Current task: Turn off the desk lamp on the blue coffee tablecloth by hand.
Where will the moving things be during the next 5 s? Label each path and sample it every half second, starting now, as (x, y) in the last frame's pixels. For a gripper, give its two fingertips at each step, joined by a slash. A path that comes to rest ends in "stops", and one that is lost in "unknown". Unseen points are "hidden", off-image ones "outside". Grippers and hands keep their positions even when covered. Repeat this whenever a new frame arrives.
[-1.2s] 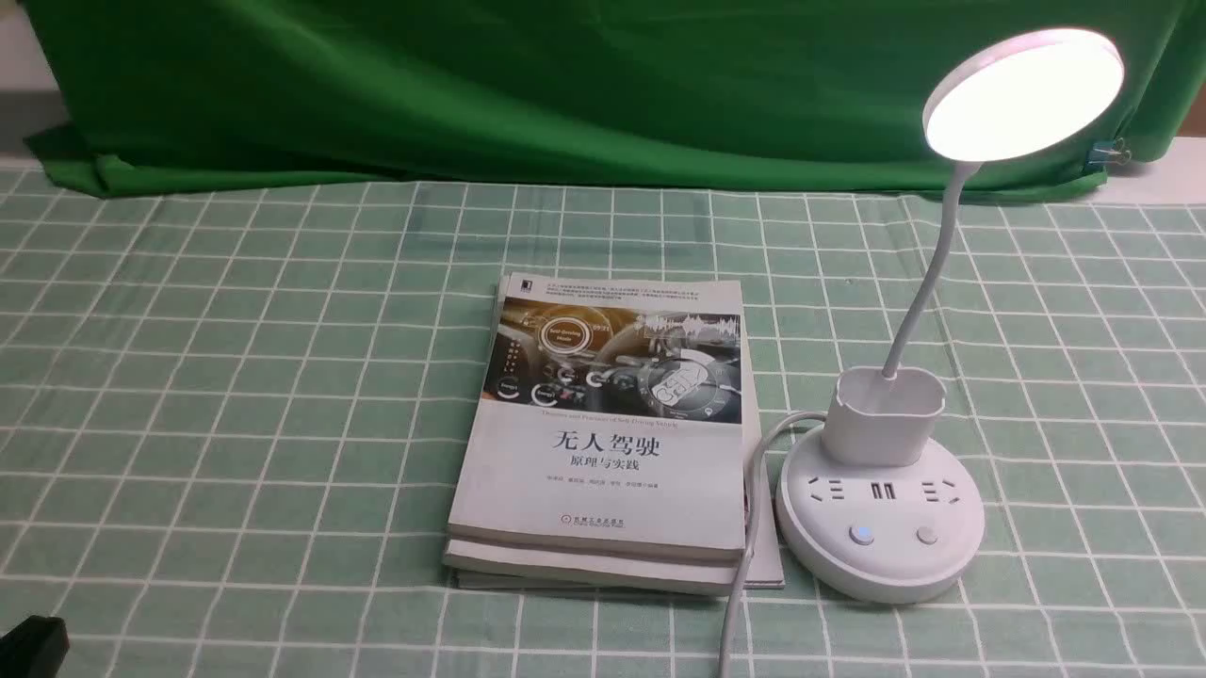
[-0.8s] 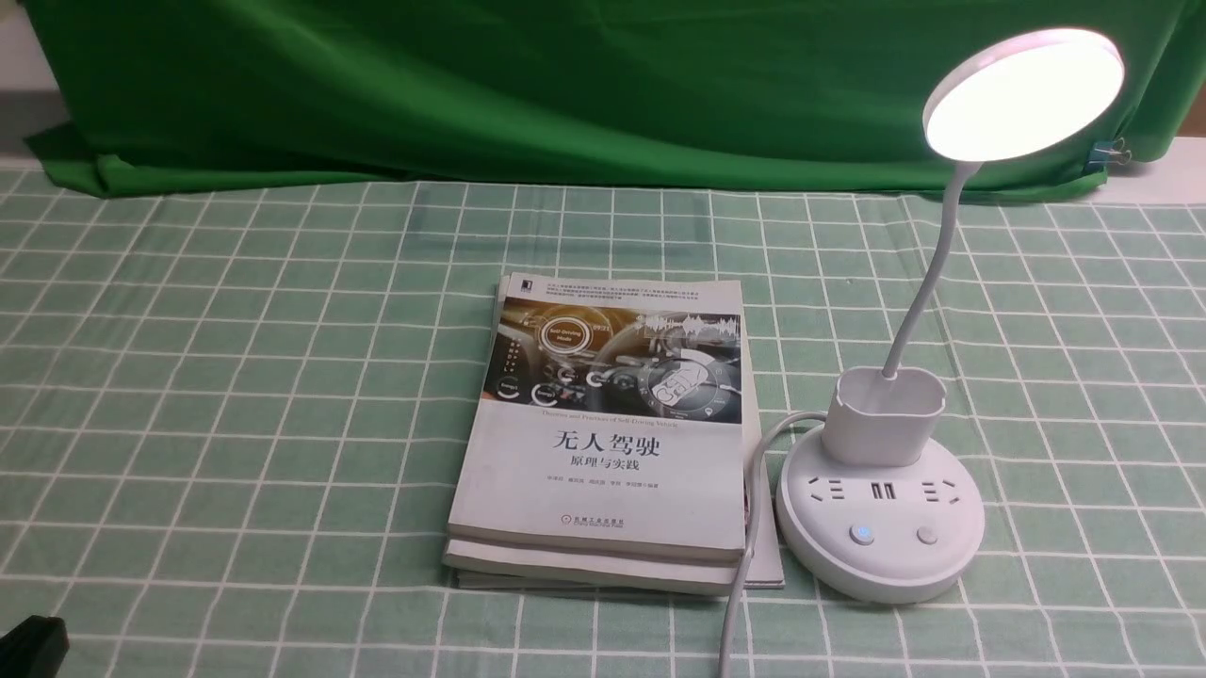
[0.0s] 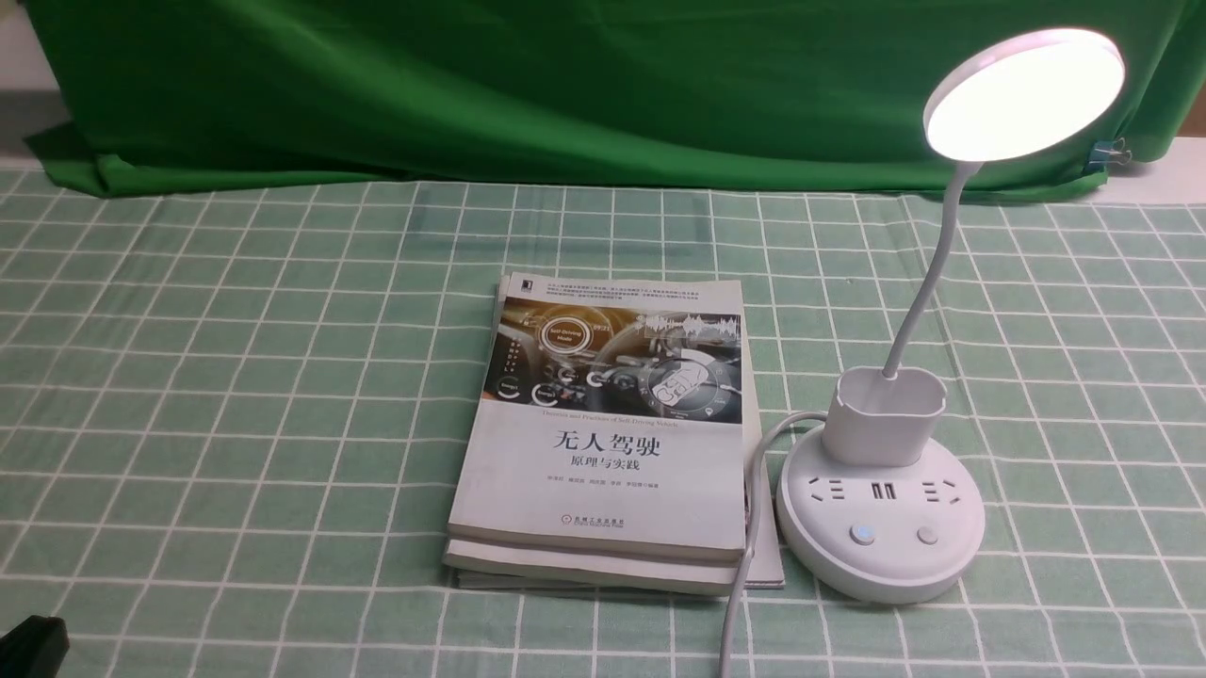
robot's right gripper: outside outside (1197, 510)/(1203, 510) (989, 521)/(993, 520) (935, 503)/(939, 502) (924, 516)/(928, 515) (933, 488)/(938, 487) (925, 524)/(930, 522) (937, 481)/(941, 480) (1020, 508)/(1025, 507) (1165, 582)/(1181, 580)

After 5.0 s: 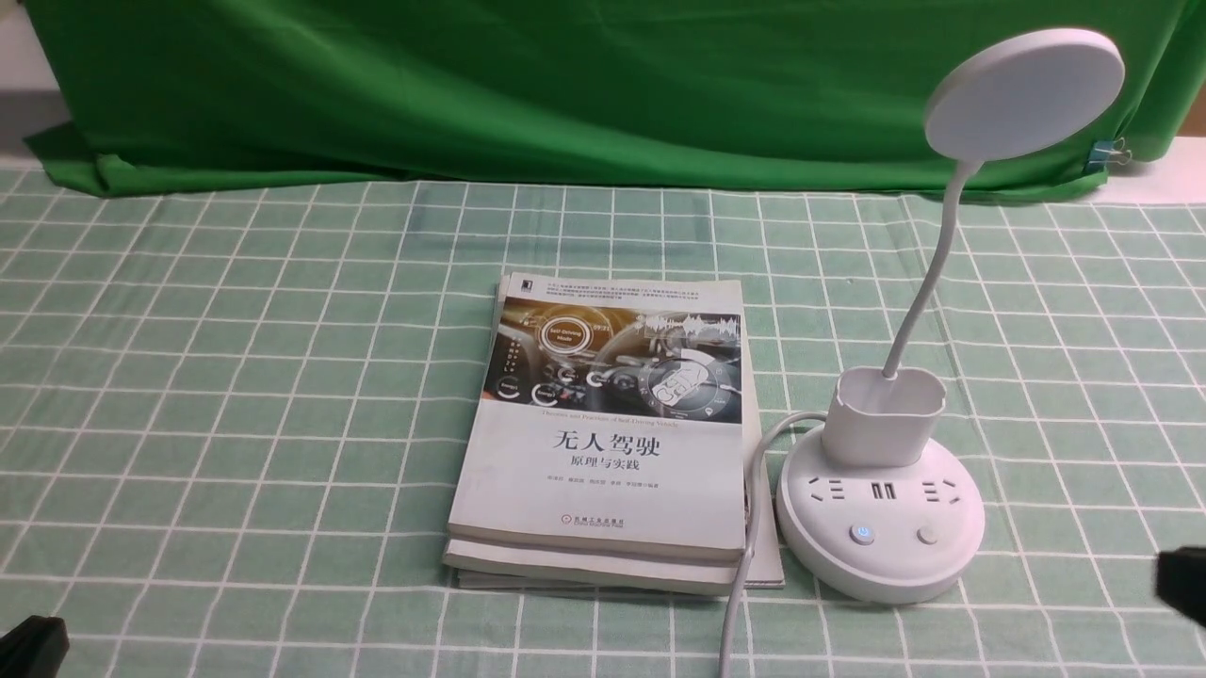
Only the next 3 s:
robot's right gripper: (1165, 582)/(1181, 580) outside outside outside outside stops

